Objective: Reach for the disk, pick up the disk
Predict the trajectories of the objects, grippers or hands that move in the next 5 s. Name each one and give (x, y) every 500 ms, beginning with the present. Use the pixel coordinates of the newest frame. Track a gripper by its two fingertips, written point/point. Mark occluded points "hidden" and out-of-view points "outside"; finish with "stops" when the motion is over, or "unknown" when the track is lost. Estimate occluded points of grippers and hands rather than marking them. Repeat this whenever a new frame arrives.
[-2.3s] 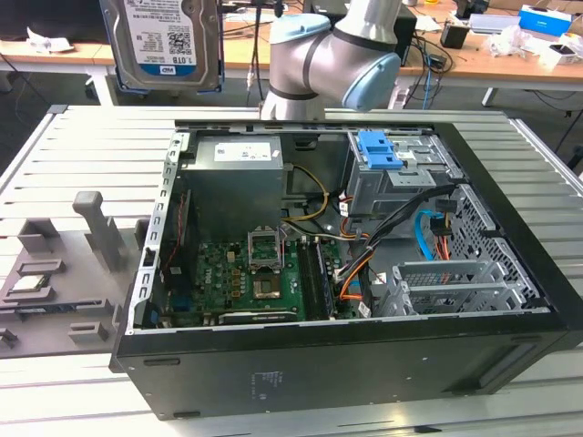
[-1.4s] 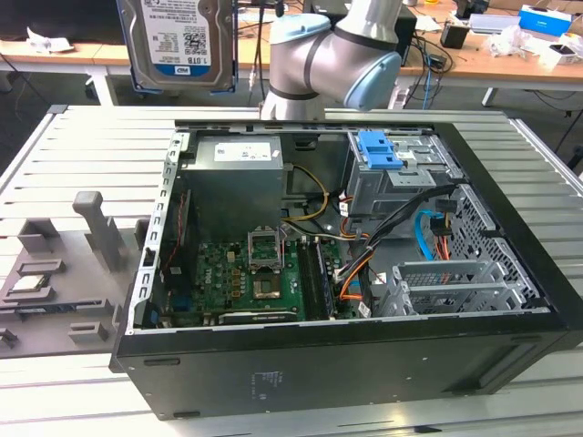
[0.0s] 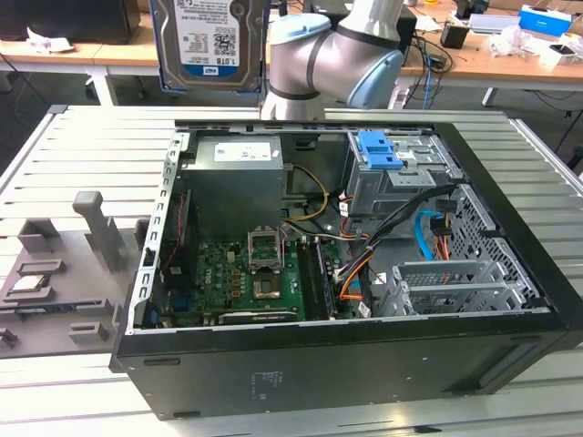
hard disk in blue caddy: (209, 18) (224, 18) (239, 18) (256, 18) (272, 18) (288, 19) (305, 19) (318, 20) (326, 21) (335, 23) (343, 25)

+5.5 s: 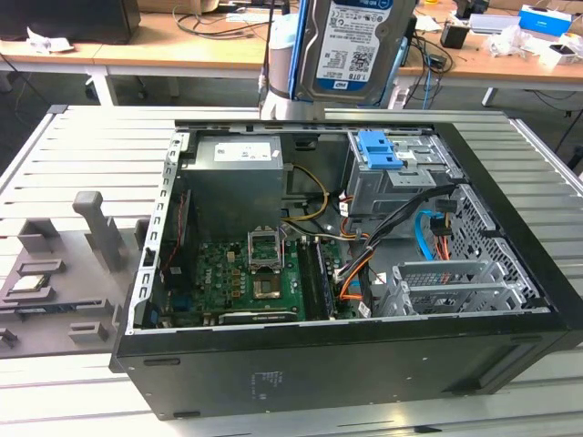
hard disk in blue caddy: (352, 26) (354, 37) (356, 46) (359, 55) (362, 63) (367, 74) (372, 87) (380, 100) (386, 116) (391, 134) (397, 152)
gripper: outside (335, 2)/(340, 13) (337, 14)/(343, 25) (339, 21)/(345, 33) (342, 29)/(348, 42) (346, 39)/(353, 54) (351, 51)/(358, 68) (356, 63)/(364, 81) (362, 78)/(371, 99) (371, 100)/(381, 123) (374, 122)/(385, 148)

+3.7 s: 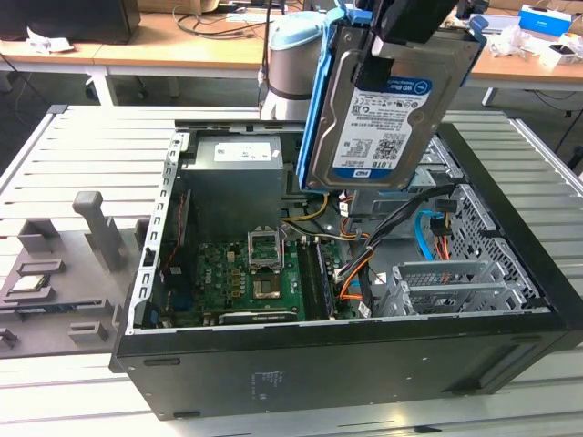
hard disk in blue caddy: (383, 106) (388, 124) (394, 142) (399, 159) (404, 176) (406, 189) (435, 193) (458, 197) (471, 201) (484, 204) (497, 208)
gripper: (359, 71)/(368, 90) (365, 86)/(375, 107) (373, 108)/(384, 132) (374, 129)/(385, 155) (374, 147)/(384, 174) (384, 161)/(394, 188) (411, 165)/(424, 192) (450, 168)/(464, 194) (472, 173)/(487, 199) (483, 183)/(499, 208) (488, 182)/(504, 205)

